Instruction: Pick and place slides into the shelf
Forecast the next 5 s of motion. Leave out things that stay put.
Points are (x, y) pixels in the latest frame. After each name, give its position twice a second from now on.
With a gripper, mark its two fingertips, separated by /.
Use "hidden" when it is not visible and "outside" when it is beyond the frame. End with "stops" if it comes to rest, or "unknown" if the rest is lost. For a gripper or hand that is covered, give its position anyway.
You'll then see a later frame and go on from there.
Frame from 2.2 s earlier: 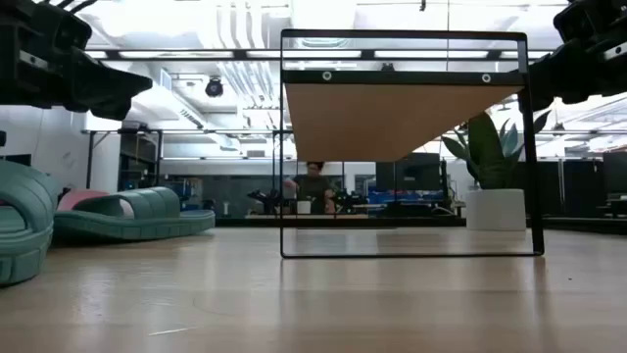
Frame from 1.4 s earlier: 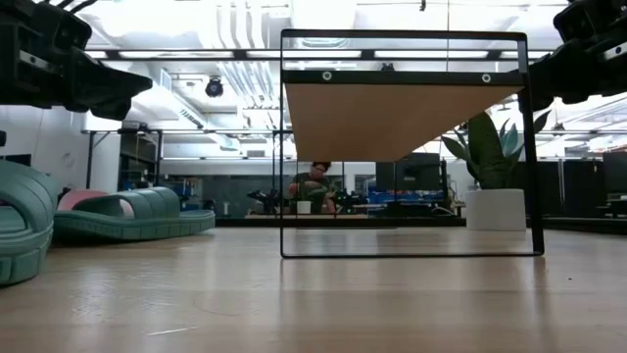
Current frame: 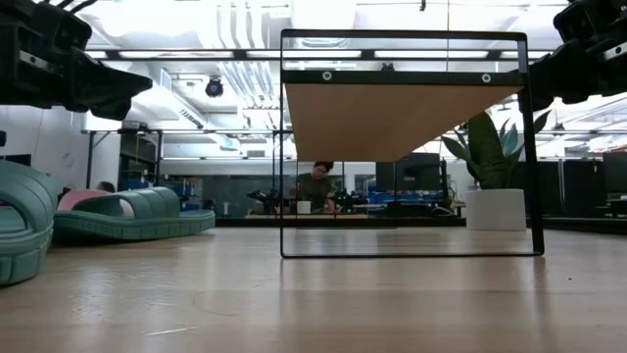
robot's left gripper: (149, 94)/(149, 94) (149, 94)/(149, 94) (149, 94)/(149, 94) (149, 94)/(149, 94) (149, 94)/(149, 94) (150, 85)/(150, 85) (151, 46)/(151, 46) (168, 36)/(158, 29) (194, 84)/(183, 82) (172, 160)/(164, 160) (123, 159)/(110, 162)
robot's right gripper: (495, 81)/(495, 81) (495, 81)/(495, 81) (495, 81)/(495, 81) (495, 81)/(495, 81) (495, 81)/(495, 81) (493, 50)/(493, 50) (493, 27)/(493, 27) (472, 23)/(467, 31) (454, 6)/(450, 14) (443, 23)/(440, 27) (441, 32)/(440, 34)

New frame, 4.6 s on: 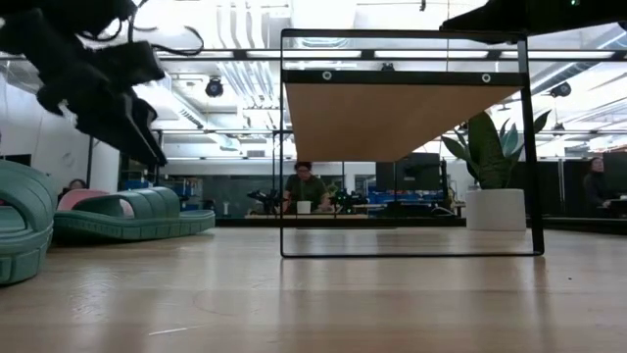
green slide sandal: (133, 215) (133, 215) (133, 215) (133, 212) (145, 186) (176, 125) (212, 62) (242, 36) (259, 22) (266, 15) (273, 9)
robot's left gripper: (161, 160)/(152, 158) (120, 170)/(105, 176) (118, 191)/(101, 206) (127, 194)/(114, 211) (131, 168)/(131, 169) (164, 95)/(164, 95) (204, 26)/(204, 26) outside outside outside outside
robot's right gripper: (442, 29)/(439, 31) (441, 32)/(440, 34) (441, 32)/(440, 34) (441, 31)/(440, 33) (441, 31)/(440, 31) (440, 13)/(440, 16) outside outside outside outside outside

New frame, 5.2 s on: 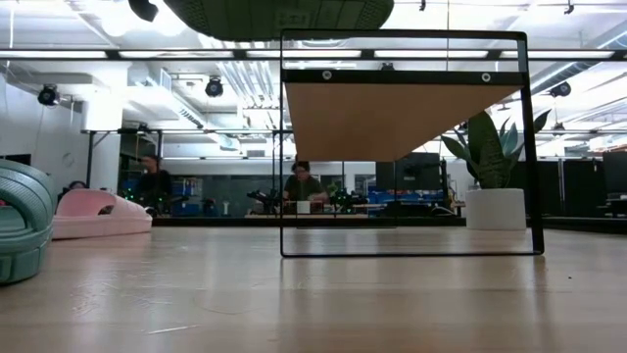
green slide sandal: (276, 6) (276, 7) (285, 28) (301, 51) (315, 90) (325, 120) (333, 115) (333, 126) (333, 128) stops
robot's left gripper: outside outside outside outside outside/(205, 3) (207, 5)/(202, 11) (209, 10)/(204, 17) (214, 18)/(209, 26) stops
robot's right gripper: outside outside outside (298, 15)/(298, 15) (311, 63)/(311, 63) (328, 89)/(328, 89) (335, 85)/(335, 85) (336, 102)/(336, 101) (346, 113)/(341, 105) (358, 93)/(355, 85) (385, 103)/(384, 103)

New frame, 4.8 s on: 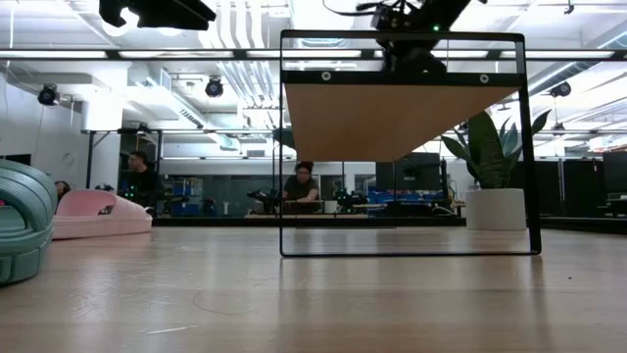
robot's left gripper: (215, 18)/(210, 25) (215, 18)/(210, 25) (214, 19)/(209, 27) (213, 21)/(208, 29) (213, 23)/(207, 31) (212, 24)/(206, 33) (212, 25)/(206, 34) (210, 35)/(204, 45) stops
robot's right gripper: (381, 99)/(379, 97) (380, 111)/(380, 111) (382, 130)/(382, 130) (386, 134)/(386, 134) (378, 128)/(378, 128) (331, 107)/(331, 107) (318, 121)/(317, 121) (314, 117)/(314, 117) (315, 118)/(315, 118) (319, 122)/(319, 122) (322, 110)/(320, 107)

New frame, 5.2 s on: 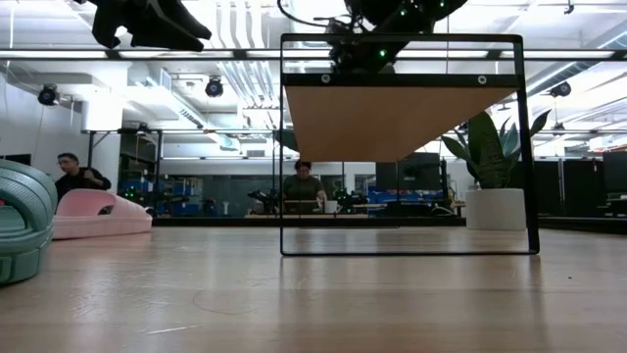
green slide sandal: (12, 223) (12, 223) (12, 223) (12, 223) (12, 223) (12, 223) (12, 223) (10, 181) (41, 99) (162, 36) (229, 2)
robot's left gripper: (210, 36)/(204, 46) (201, 55)/(196, 50) (96, 96)/(90, 56) (24, 135)/(22, 92) outside outside outside outside outside outside outside
robot's right gripper: (320, 103)/(318, 99) (330, 41)/(330, 40) (339, 45)/(339, 45) (341, 52)/(341, 52) (343, 54)/(343, 55) (343, 54)/(343, 55) (344, 56)/(344, 56) (344, 56)/(344, 56) (343, 34)/(343, 34) outside outside

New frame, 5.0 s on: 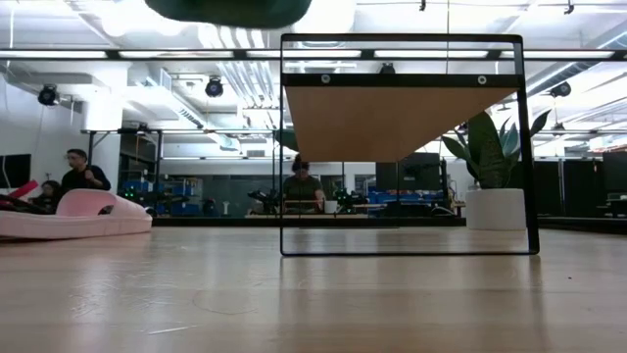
green slide sandal: (229, 2) hidden hidden hidden hidden hidden (297, 0) stops
robot's left gripper: outside outside outside outside outside outside outside outside outside outside (262, 0)/outside

